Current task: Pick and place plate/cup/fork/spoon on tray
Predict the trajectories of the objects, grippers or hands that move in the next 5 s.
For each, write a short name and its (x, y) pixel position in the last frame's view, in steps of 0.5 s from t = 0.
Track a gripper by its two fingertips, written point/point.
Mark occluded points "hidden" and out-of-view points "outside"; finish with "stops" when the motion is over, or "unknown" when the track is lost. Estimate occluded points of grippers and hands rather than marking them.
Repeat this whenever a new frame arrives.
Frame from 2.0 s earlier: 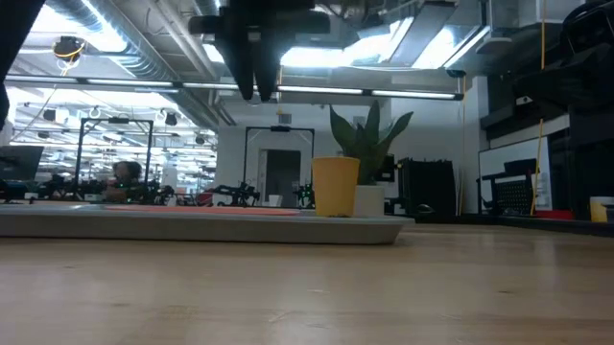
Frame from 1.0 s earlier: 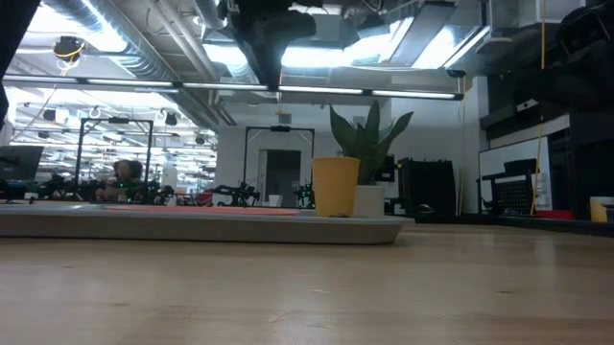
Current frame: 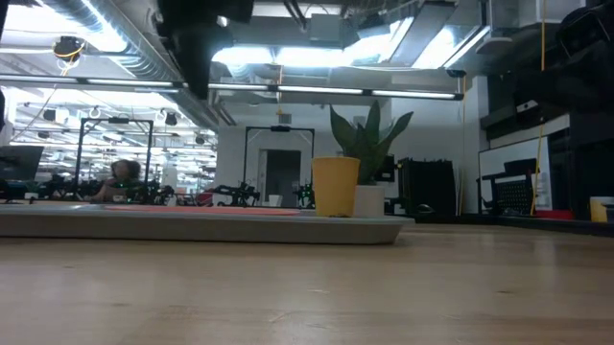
robot's left gripper: (200, 93)/(204, 99) (227, 122)/(230, 127) (212, 150)/(214, 155) (213, 148)/(215, 154) (161, 121)/(159, 125) (100, 166)/(99, 166) (287, 165)/(287, 165) (300, 201)/(300, 201) (297, 218)/(297, 218) (295, 225)/(295, 225) (284, 229)/(284, 229)
robot's right gripper: (519, 94)/(517, 95) (512, 98)/(510, 99) (487, 110)/(486, 111) stops

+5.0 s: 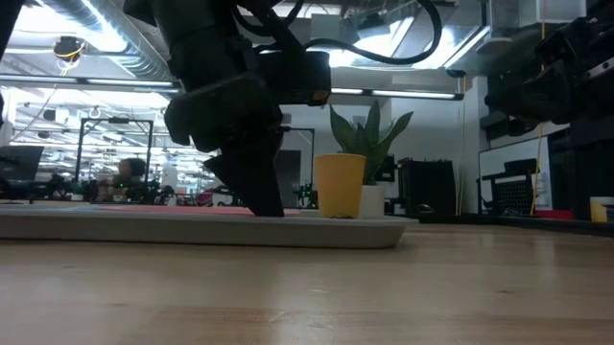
robot's left gripper: (284, 229)/(284, 229) (283, 198)/(283, 198) (305, 150)/(305, 150) (356, 183)/(356, 183) (363, 202)/(363, 202) (361, 203)/(361, 203) (276, 148)/(276, 148) (194, 103)/(194, 103) (159, 132)/(158, 132) (155, 97)/(152, 96) (155, 95)/(154, 95)

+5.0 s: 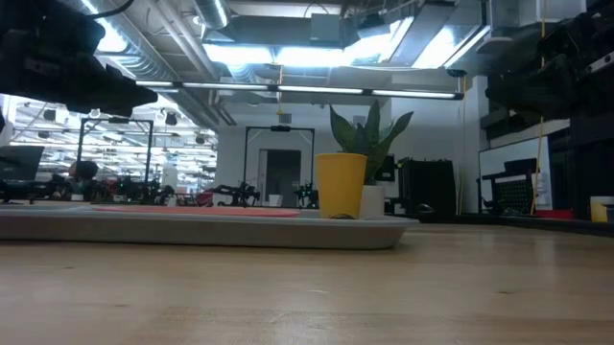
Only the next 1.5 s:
robot's right gripper: (487, 103)/(487, 104) (492, 90)/(491, 91) stops

